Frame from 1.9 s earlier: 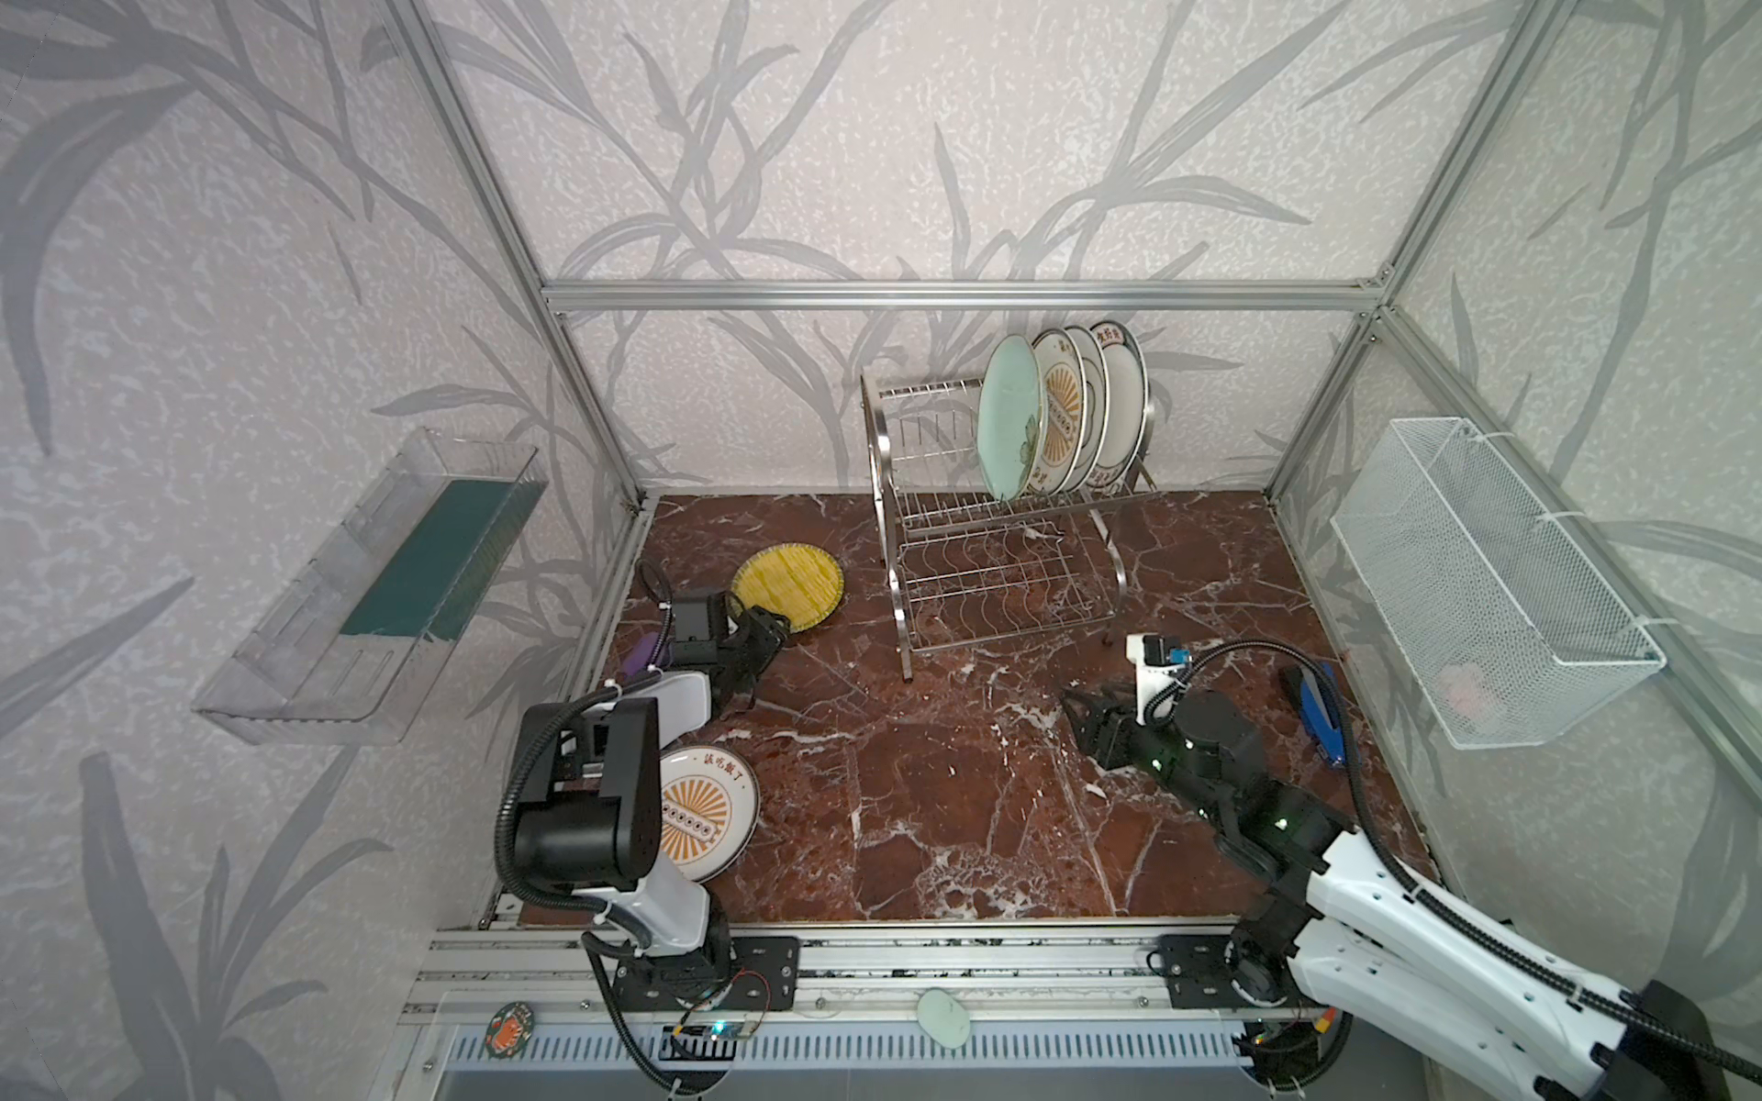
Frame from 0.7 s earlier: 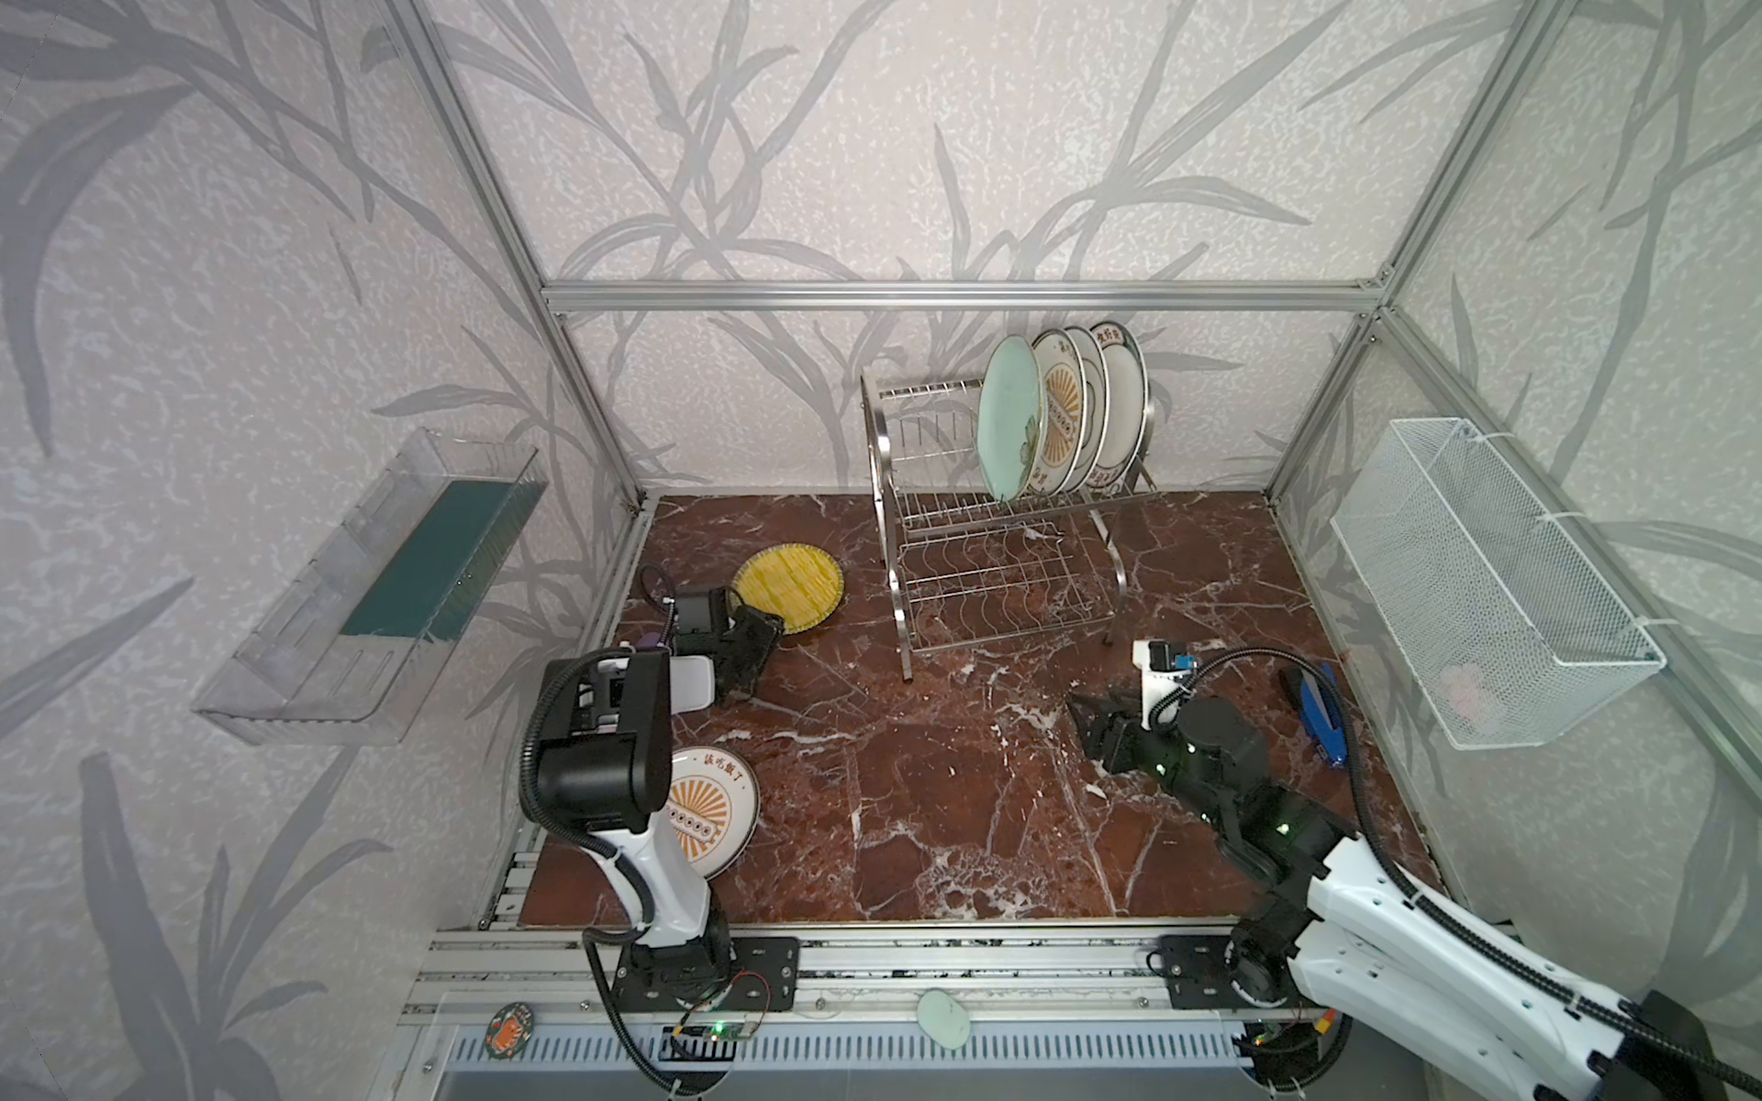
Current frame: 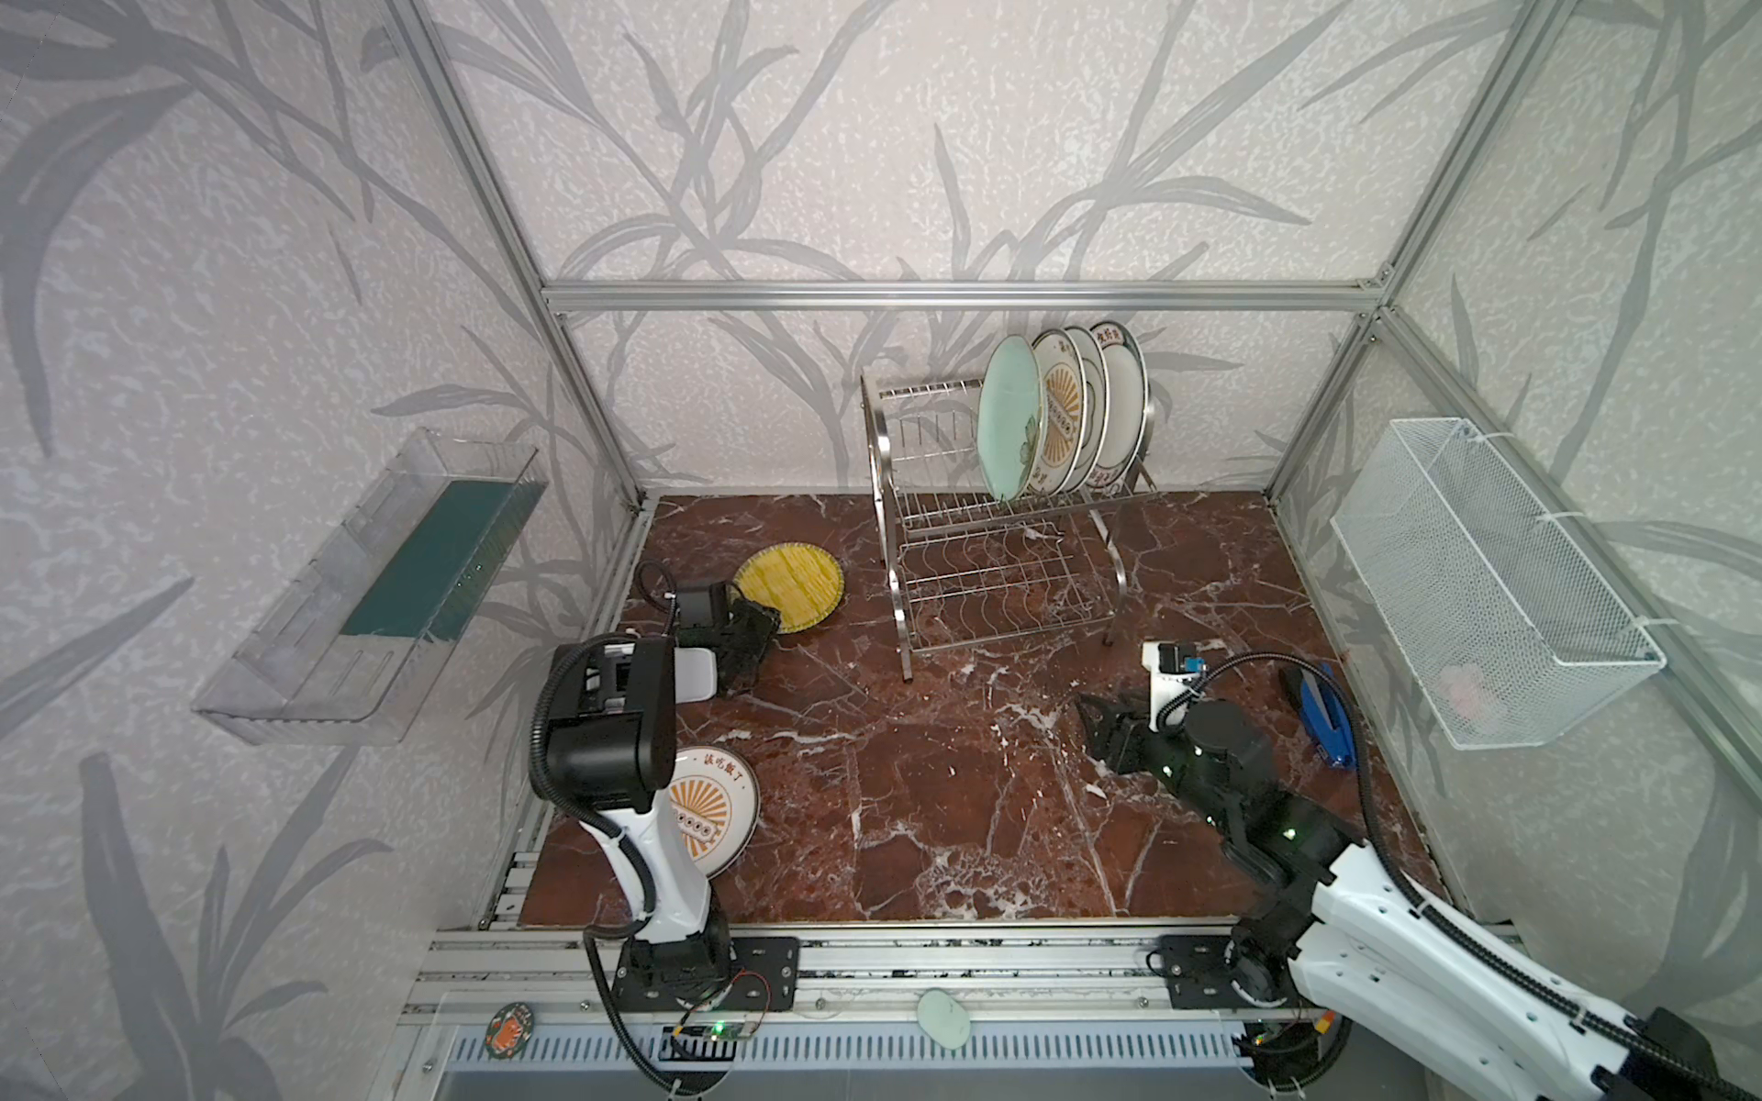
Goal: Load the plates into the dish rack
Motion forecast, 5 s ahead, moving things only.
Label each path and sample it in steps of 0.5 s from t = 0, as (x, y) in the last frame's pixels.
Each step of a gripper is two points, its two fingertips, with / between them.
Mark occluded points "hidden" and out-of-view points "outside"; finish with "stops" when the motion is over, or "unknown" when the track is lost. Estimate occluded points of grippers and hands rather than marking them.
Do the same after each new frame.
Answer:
yellow woven plate: (787, 586) (790, 584) (790, 578) (788, 574) (782, 570) (774, 566) (776, 592) (787, 636) (815, 674) (846, 678) (893, 689)
robot's left gripper: (766, 628)/(774, 611) (767, 622)/(770, 614) (768, 614)/(769, 610) (764, 598)/(764, 598) (755, 582)/(755, 582) (740, 581)/(740, 581) (743, 625)/(743, 624) (752, 669)/(752, 669) (771, 701)/(771, 701) (797, 701)/(797, 701) (843, 714)/(843, 714)
robot's right gripper: (1079, 697)/(1119, 693) (1084, 694)/(1124, 691) (1085, 694)/(1125, 691) (1085, 694)/(1125, 691) (1088, 694)/(1127, 691) (1083, 699)/(1122, 695) (1077, 702)/(1115, 698) (1067, 699)/(1105, 694) (1051, 695)/(1087, 691) (1021, 692)/(1051, 688) (1003, 686)/(1031, 680)

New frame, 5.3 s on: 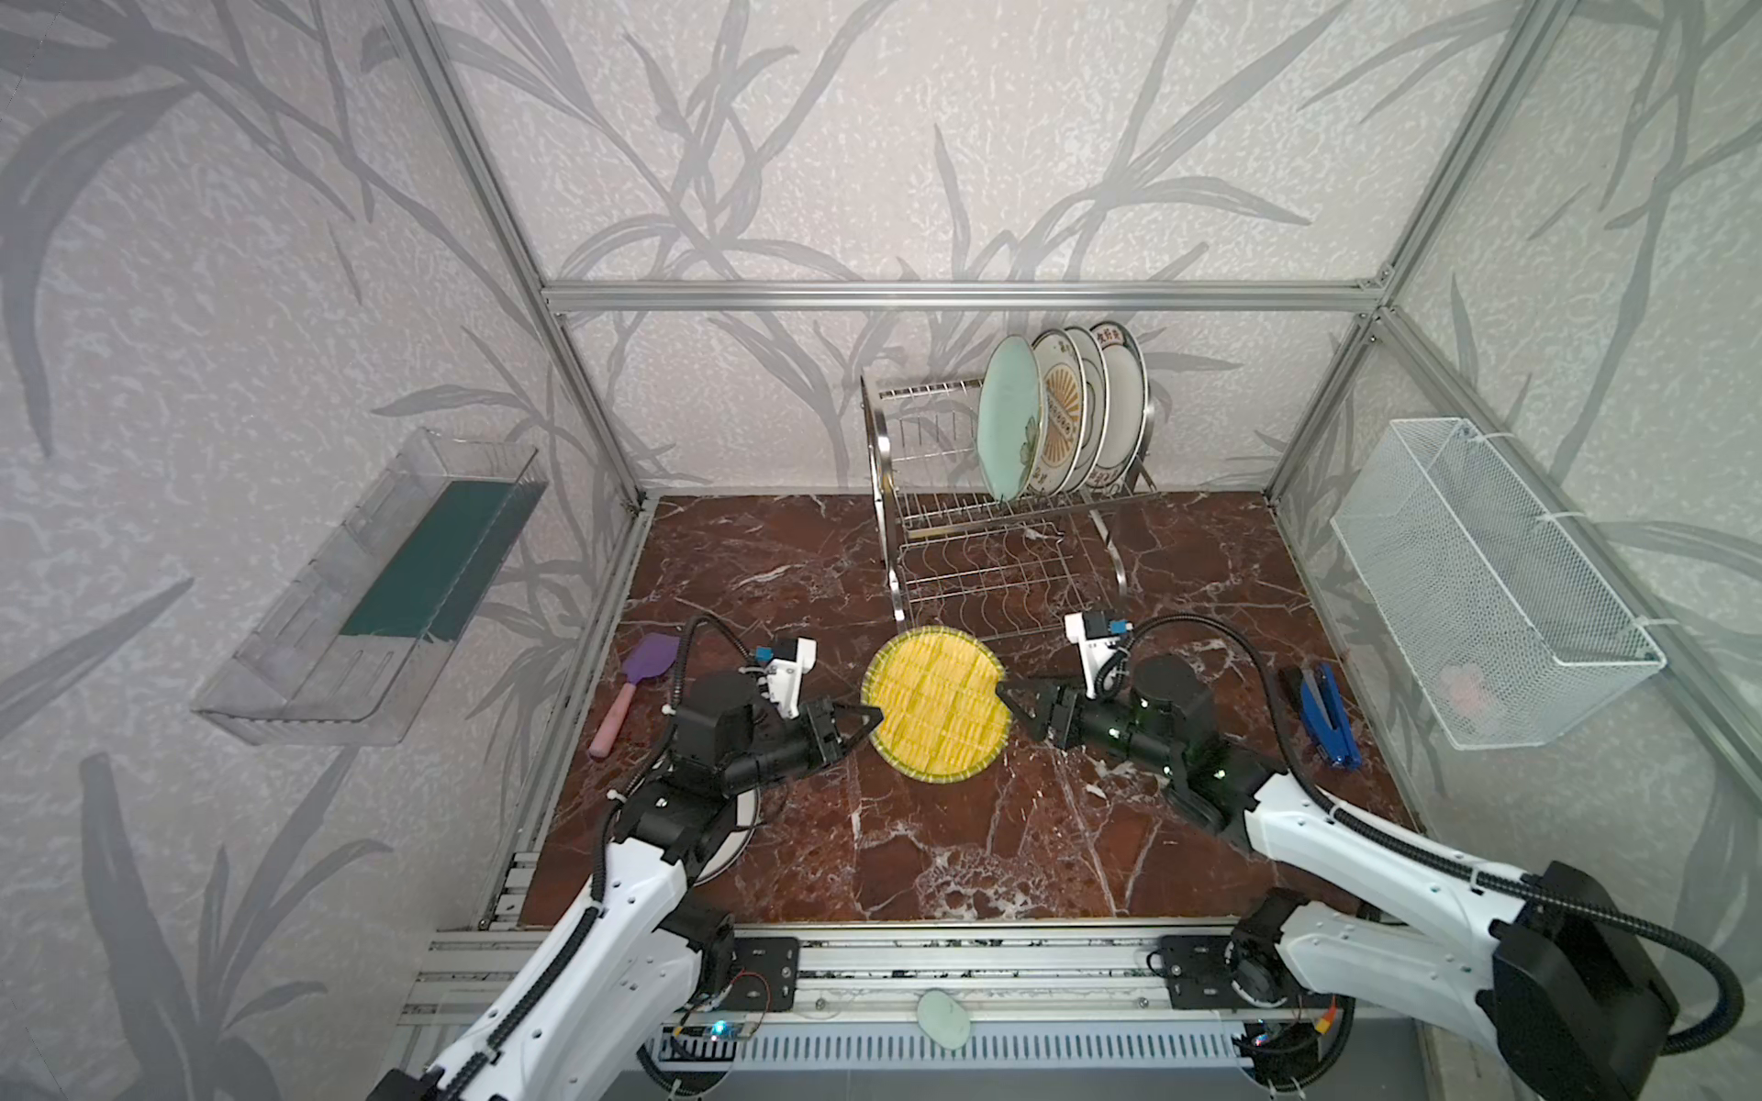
yellow woven plate: (936, 702) (948, 692) (961, 683) (959, 679) (961, 681) (969, 687) (980, 681) (974, 612) (972, 523) (977, 432) (980, 407)
robot's left gripper: (880, 716)/(881, 716) (899, 702)/(899, 701) (904, 698)/(904, 698) (903, 697)/(903, 697) (899, 699)/(899, 699) (890, 705)/(906, 698) (864, 705)/(888, 700) (836, 673)/(867, 674) (821, 655)/(855, 663) stops
robot's right gripper: (996, 690)/(1024, 684) (989, 688)/(1012, 683) (992, 688)/(1005, 685) (993, 677)/(996, 677) (995, 677)/(997, 677) (1004, 684)/(1007, 683) (1018, 683)/(1021, 682) (1004, 613)/(1008, 612) (1022, 503)/(1027, 501) (1014, 433)/(1020, 432) (1009, 412)/(1016, 412)

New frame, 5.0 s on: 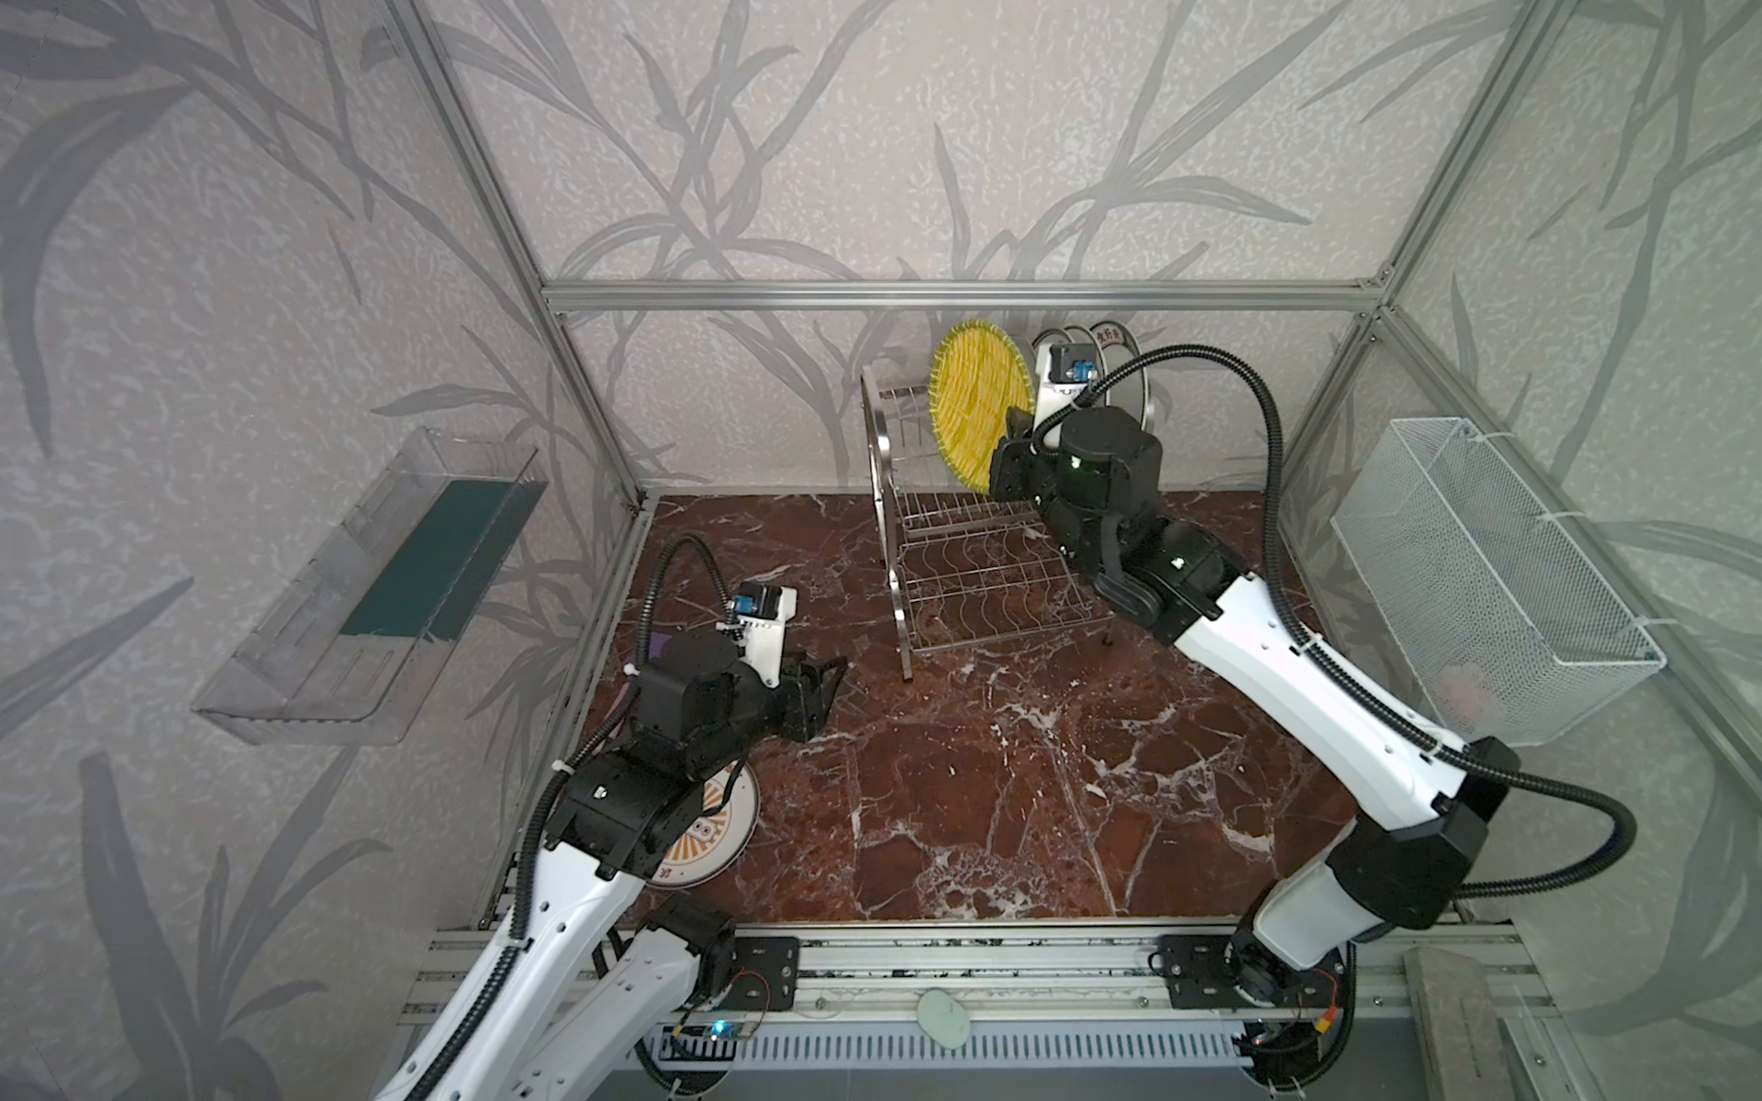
yellow woven plate: (980, 407) (964, 410) (948, 412) (945, 425) (949, 429) (954, 432) (960, 432) (970, 432) stops
robot's right gripper: (1009, 412)/(1016, 412) (979, 407)/(987, 407) (974, 410)/(981, 410) (974, 424)/(981, 423) (978, 429)/(985, 428) (979, 432)/(986, 432) (980, 432)/(987, 432) (969, 448)/(994, 446) (956, 446)/(995, 442) (945, 431)/(1007, 423) (952, 404)/(1024, 394)

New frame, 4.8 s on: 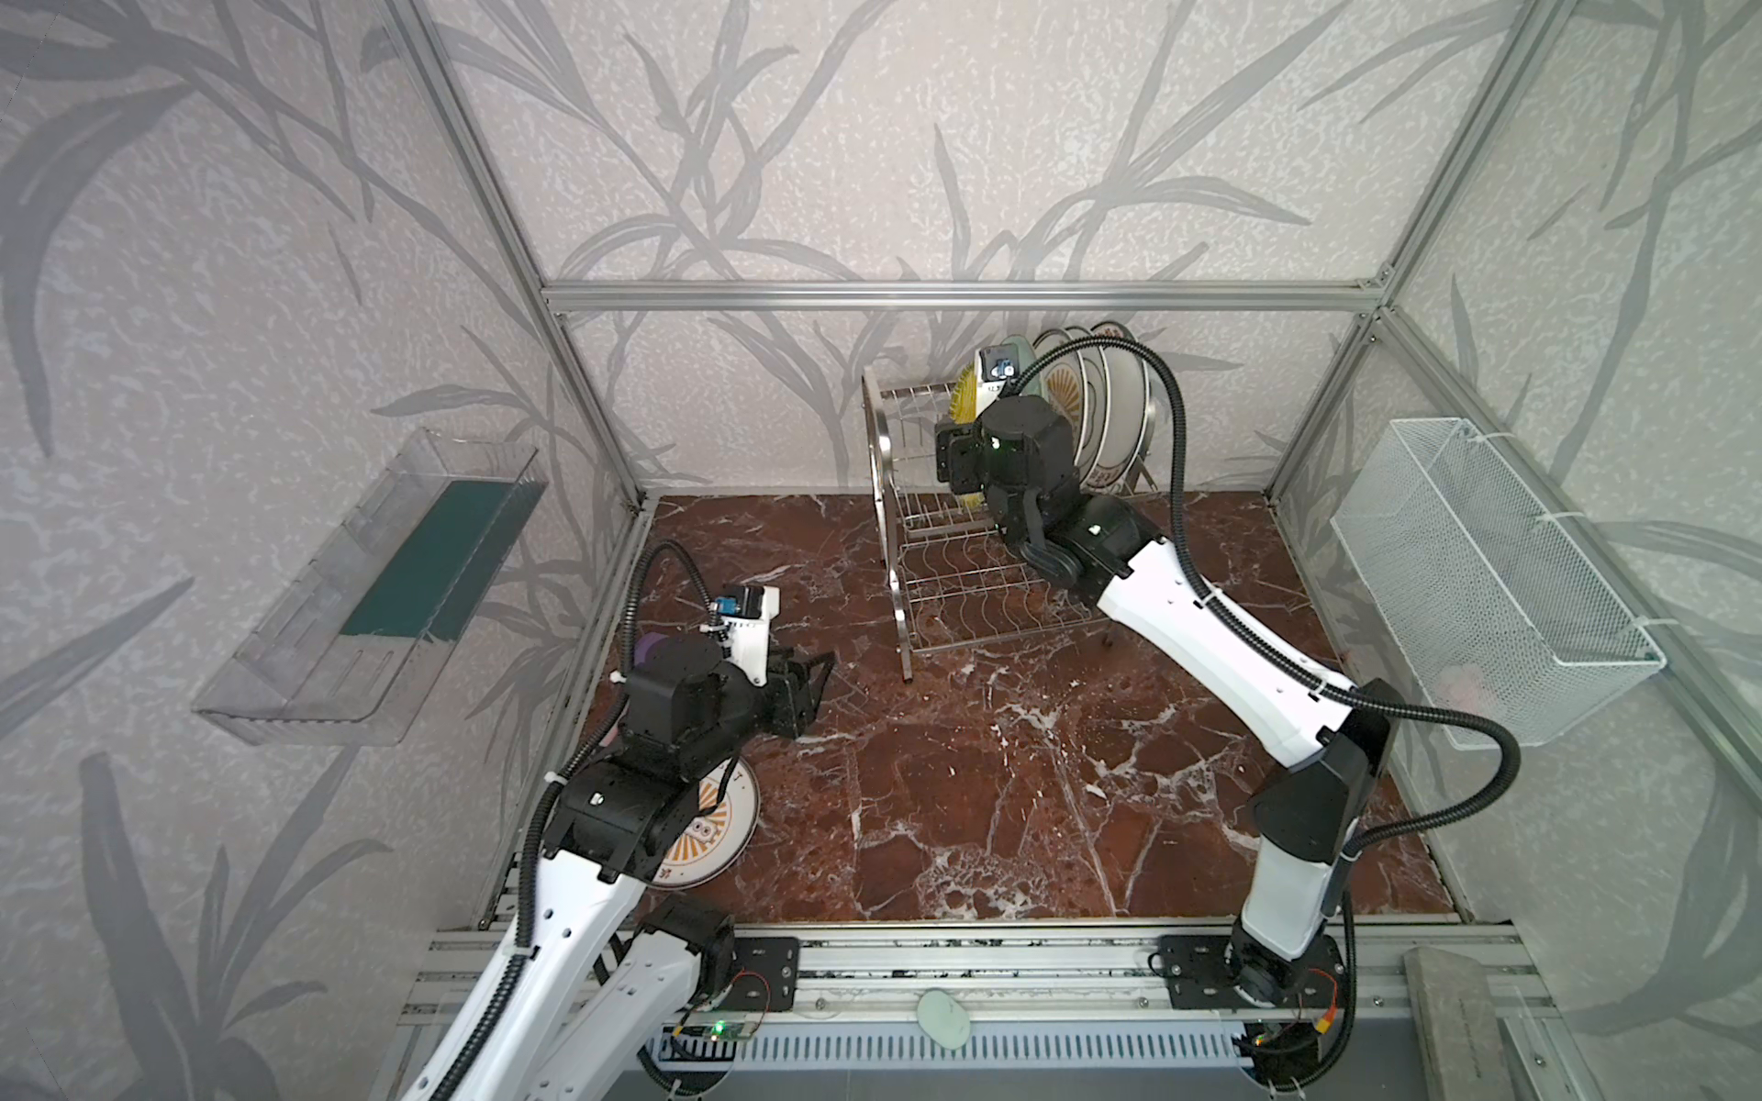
robot's left gripper: (797, 650)/(832, 657) (791, 648)/(826, 654) (792, 651)/(827, 655) (791, 660)/(826, 661) (777, 669)/(812, 663) (750, 727)/(785, 712) (726, 764)/(762, 744) (726, 763)/(762, 742) (723, 741)/(758, 719) (718, 728)/(754, 705) (719, 725)/(754, 702)
robot's right gripper: (948, 417)/(1014, 408) (984, 391)/(1063, 379) (1069, 433)/(1153, 417) (1073, 546)/(1138, 533) (1049, 655)/(1100, 650) (985, 707)/(1030, 699) (959, 715)/(998, 707) (852, 793)/(883, 789) (792, 806)/(818, 810) (758, 796)/(778, 804) (745, 794)/(760, 800)

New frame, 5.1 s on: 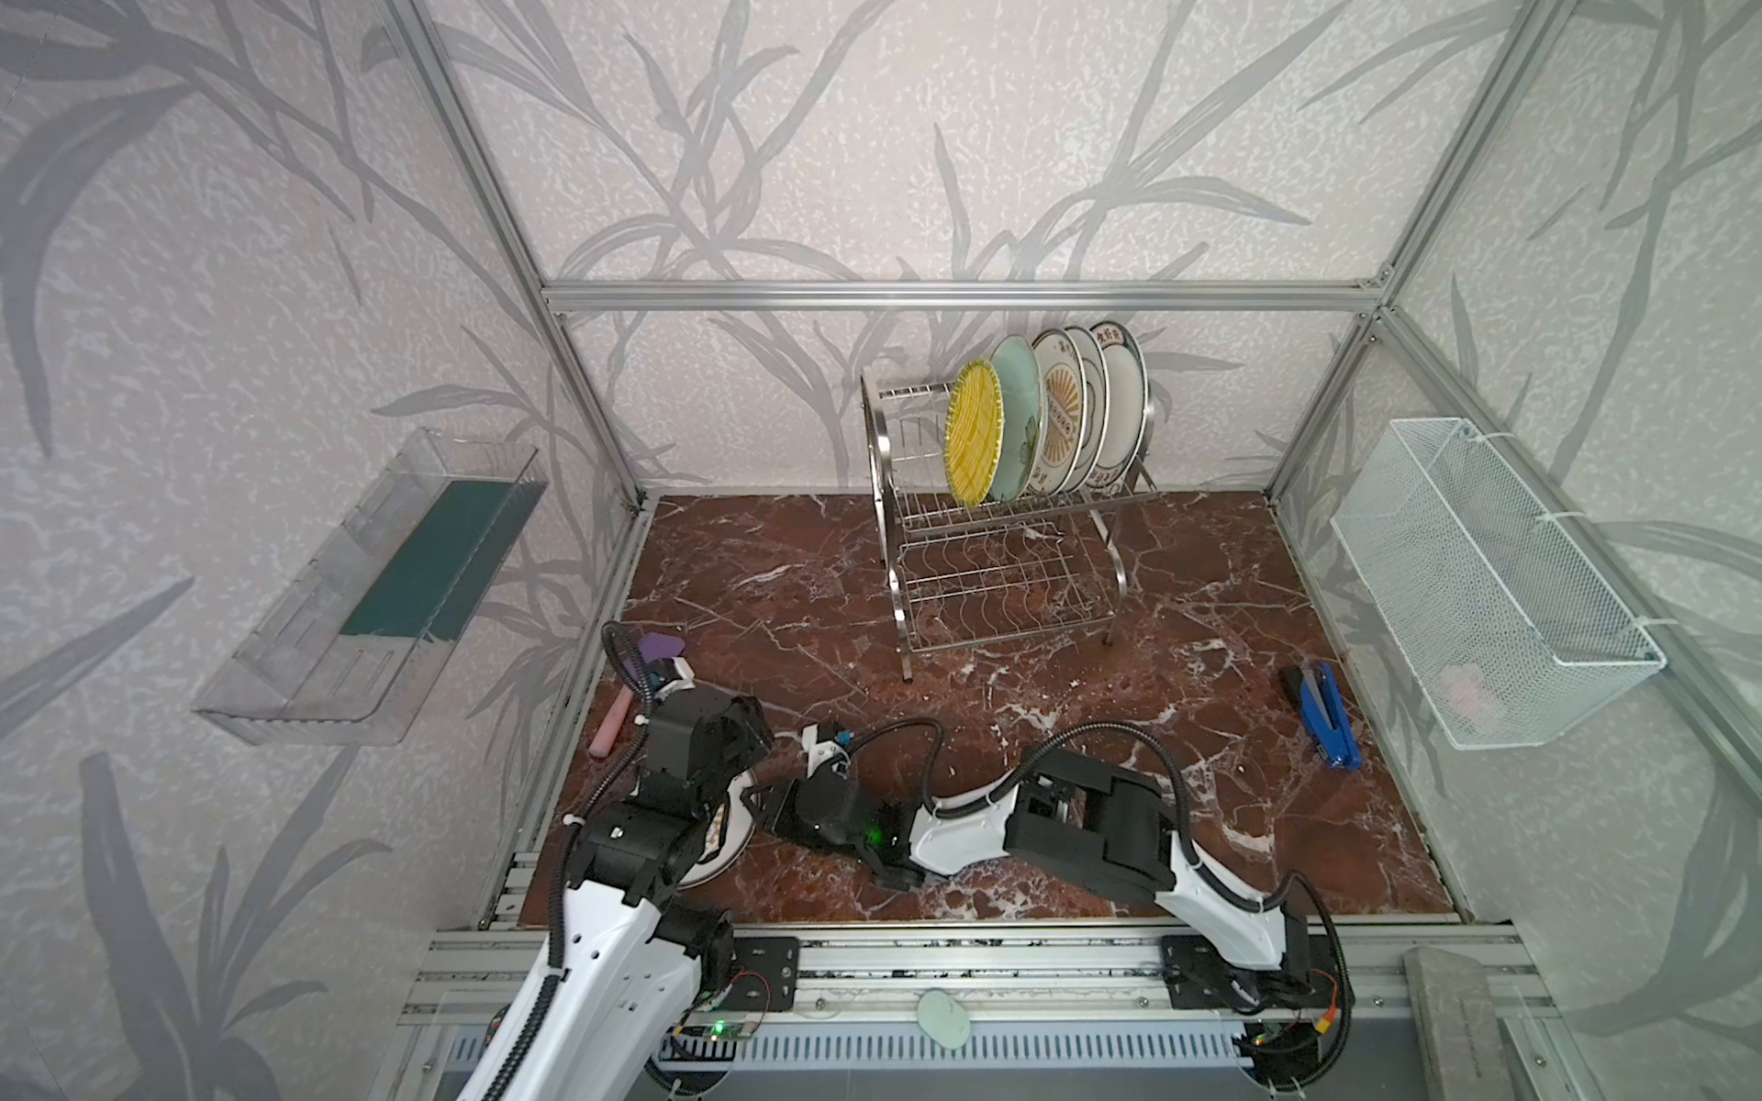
white plate with orange sunburst: (686, 815) (685, 814) (683, 812) (713, 795) (765, 765) (768, 765) (760, 765) (756, 765) (754, 764) (784, 751) (816, 735)
robot's left gripper: (719, 725)/(755, 703) (724, 725)/(759, 704) (726, 725)/(761, 704) (727, 725)/(762, 703) (729, 723)/(764, 701) (729, 721)/(764, 700) (729, 721)/(764, 700) (729, 721)/(763, 700) (729, 721)/(763, 700) (735, 713)/(770, 694) (752, 686)/(785, 670)
robot's right gripper: (743, 792)/(757, 799) (745, 786)/(753, 790) (745, 784)/(750, 786) (774, 773)/(777, 775) (829, 755)/(831, 756) (829, 752)/(834, 755) (819, 749)/(825, 753) (810, 754)/(818, 758) (809, 757)/(813, 759) (828, 748)/(831, 750) (889, 731)/(891, 732)

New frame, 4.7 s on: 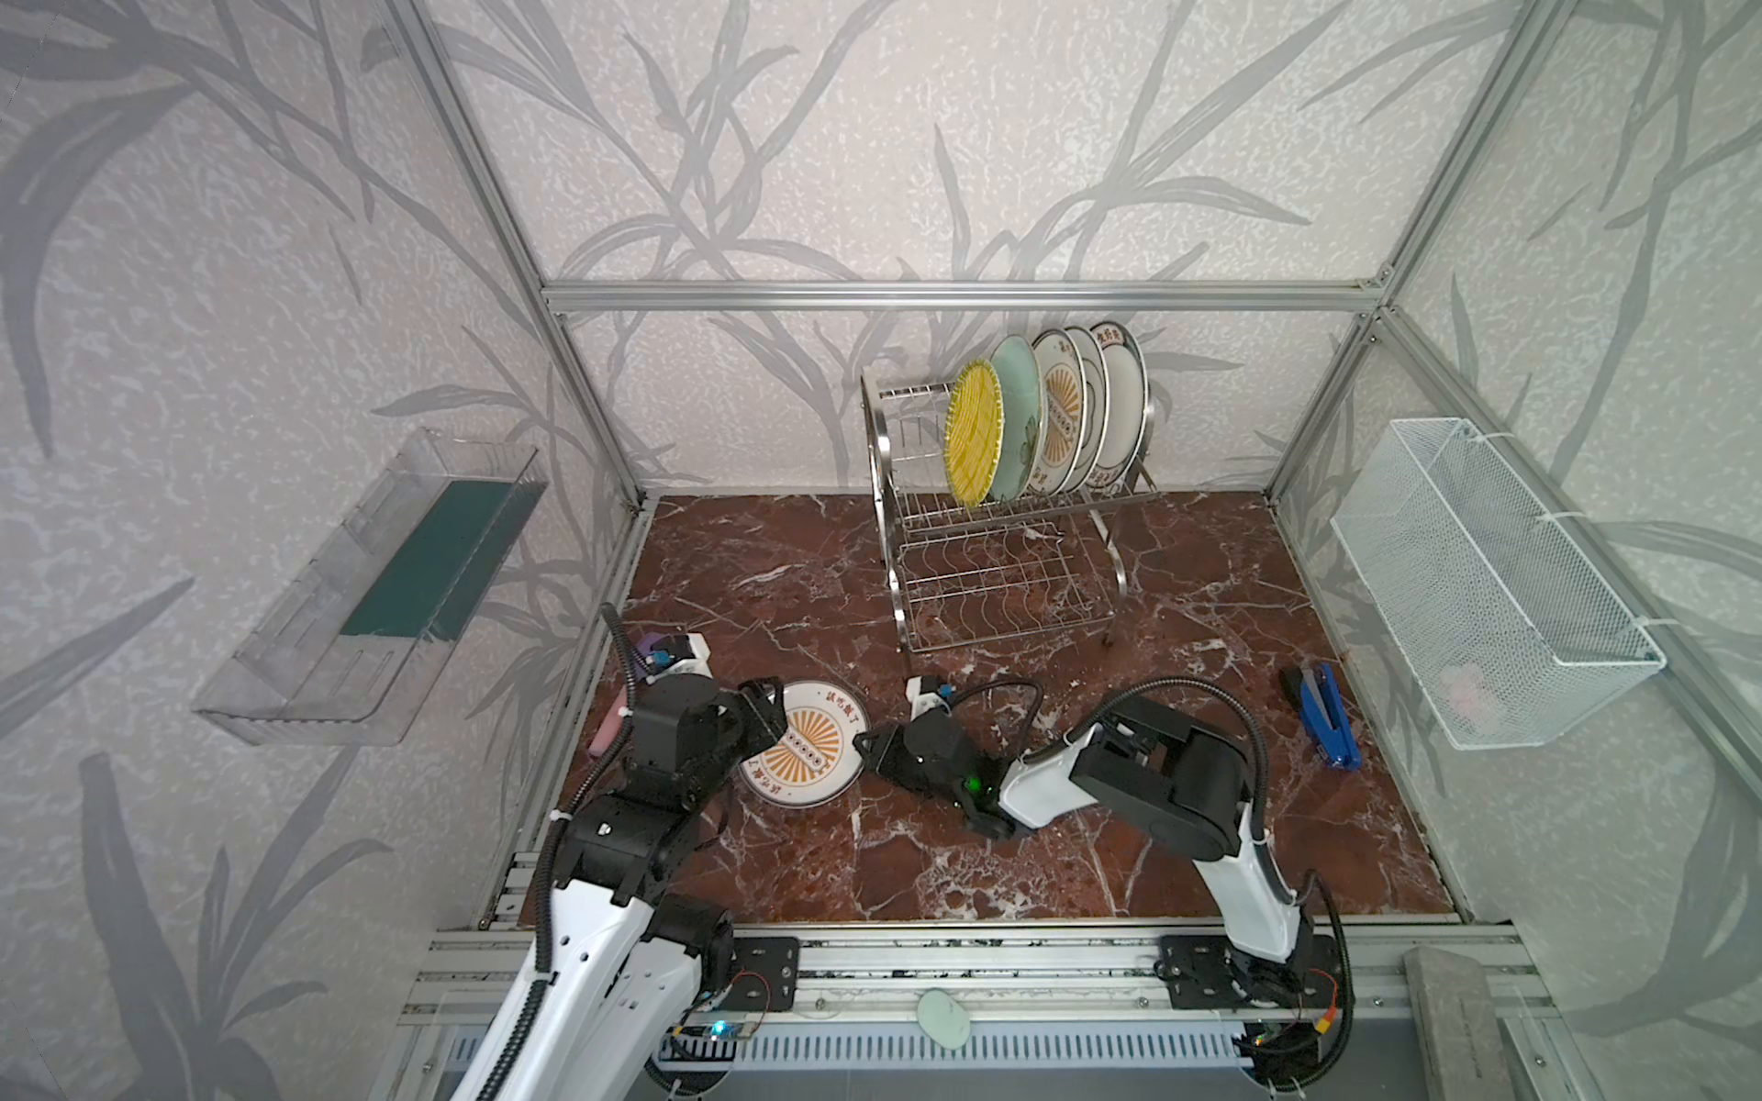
white plate with orange sunburst: (804, 743) (824, 729) (854, 709) (922, 667) (933, 661) (929, 658) (931, 655) (931, 655) (925, 647) (922, 639) (917, 633)
robot's left gripper: (744, 701)/(778, 683) (757, 683)/(790, 667) (781, 648)/(814, 637) (821, 659)/(850, 651) (858, 672)/(881, 664) (879, 669)/(886, 667) (884, 663)/(884, 663) (885, 662)/(885, 662) (880, 659)/(880, 659) stops
robot's right gripper: (856, 738)/(859, 740) (892, 737)/(895, 738) (907, 699)/(909, 700) (981, 664)/(983, 665) (992, 659)/(994, 660) (986, 656)/(988, 657) (987, 655)/(989, 656) (977, 659)/(984, 663) (950, 667)/(958, 671) (945, 648)/(951, 652) (942, 638)/(944, 640)

